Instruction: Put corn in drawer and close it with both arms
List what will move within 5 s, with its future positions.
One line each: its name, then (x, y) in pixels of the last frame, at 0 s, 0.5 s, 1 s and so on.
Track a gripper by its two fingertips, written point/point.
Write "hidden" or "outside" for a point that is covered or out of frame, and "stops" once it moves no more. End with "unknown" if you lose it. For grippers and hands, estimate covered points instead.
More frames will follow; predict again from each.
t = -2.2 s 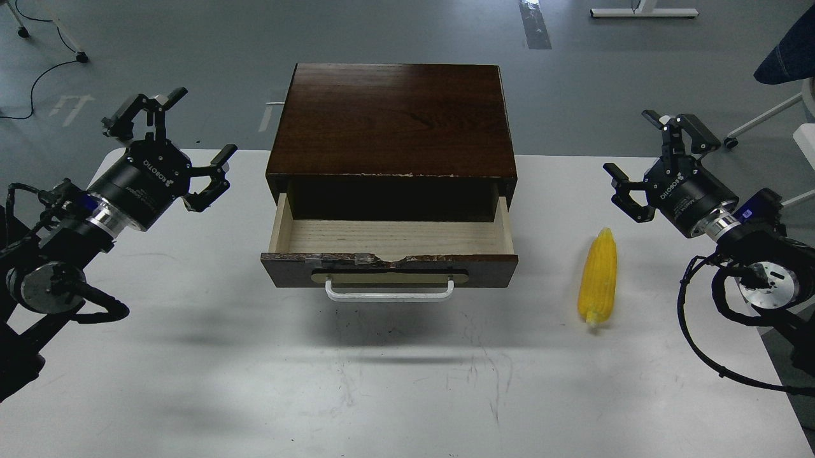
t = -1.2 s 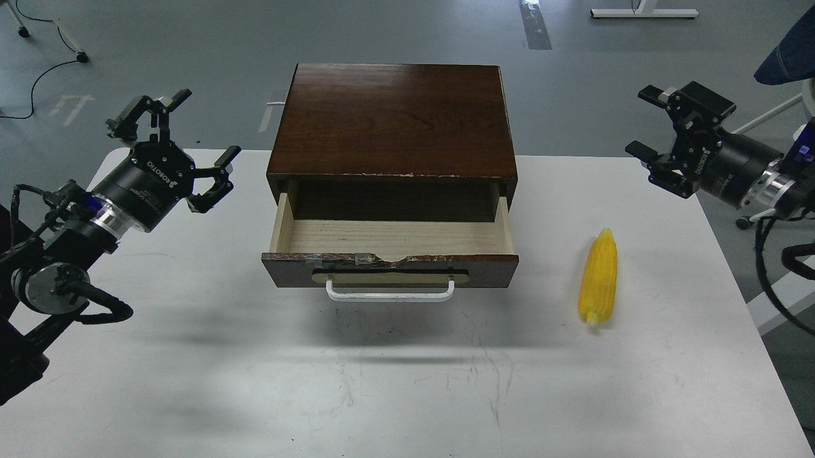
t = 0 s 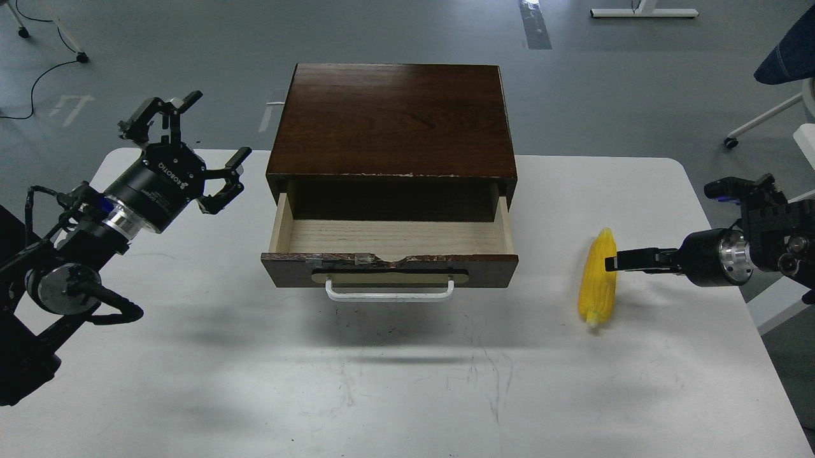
yellow corn cob: (599, 277) (599, 277) (599, 276) (599, 255) (555, 158) (428, 106) (366, 170) (379, 217) (397, 244) stops
robot's left gripper: (194, 88)/(242, 139) (190, 89)/(238, 140) (187, 89)/(235, 140) (187, 89)/(235, 140) (183, 87)/(232, 139) (167, 83)/(215, 136) (154, 79)/(203, 133) (154, 81)/(203, 135) (135, 70)/(187, 125) (78, 45)/(141, 98) (151, 11)/(198, 70)
robot's right gripper: (608, 264)/(648, 269) (591, 275)/(629, 280) (589, 284)/(617, 287) (593, 283)/(606, 285) (564, 122)/(578, 121) (405, 138)/(416, 122) (402, 200)/(404, 175) (403, 234)/(406, 176) (364, 167)/(393, 116) (534, 9)/(548, 52) (622, 111)/(606, 158)

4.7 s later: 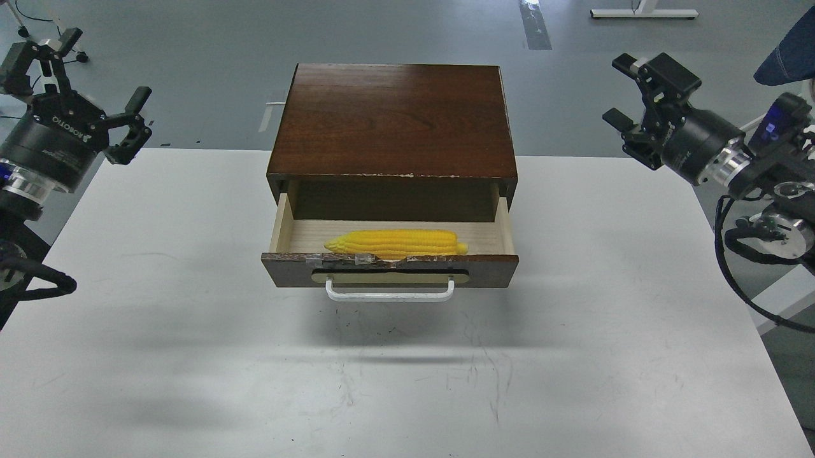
yellow corn cob: (396, 243) (396, 243) hidden (396, 243) (396, 243) (396, 241) (395, 239) (395, 237) (395, 237) (395, 232) (395, 223)
wooden drawer with white handle: (390, 244) (390, 244) (390, 244) (390, 244) (390, 244) (389, 242) (389, 240) (388, 239) (388, 239) (388, 235) (387, 225)
robot's left gripper: (69, 24)/(137, 78) outside/(295, 53) (477, 211)/(471, 205) (448, 337)/(448, 337) (405, 307)/(405, 307) (396, 306)/(396, 306) (391, 291)/(391, 291) (387, 286)/(387, 286) (389, 295)/(389, 295) (379, 288)/(379, 288) (374, 274)/(374, 274)
robot's right gripper: (620, 60)/(609, 109) (617, 122)/(602, 168) (617, 130)/(603, 176) (617, 137)/(603, 182) (616, 139)/(602, 184) (615, 144)/(601, 189) (613, 149)/(600, 193) (613, 152)/(599, 197) (614, 154)/(600, 199) (613, 156)/(599, 200) (612, 161)/(599, 205)

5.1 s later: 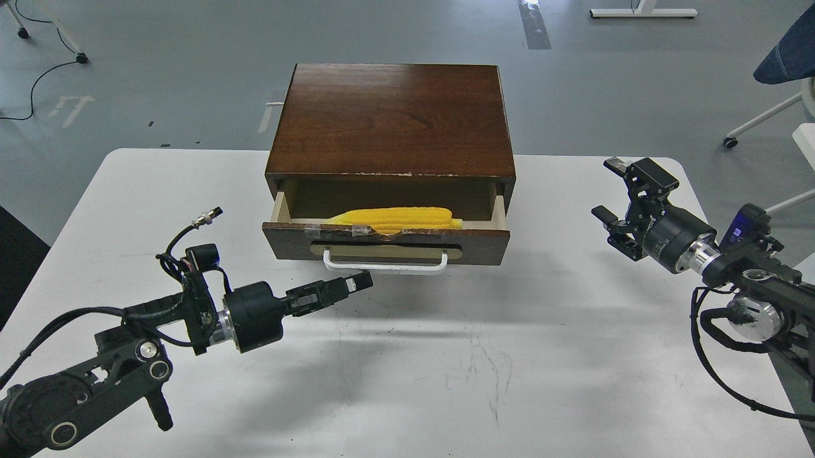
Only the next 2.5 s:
yellow corn cob: (395, 220) (395, 203) (392, 195) hidden hidden hidden
wooden drawer with white handle: (387, 221) (390, 206) (390, 196) (390, 189) stops
robot's left gripper: (370, 267)/(370, 267) (371, 250)/(371, 250) (368, 232)/(368, 232) (360, 225)/(360, 225) (363, 222)/(363, 222) (353, 202)/(352, 231)

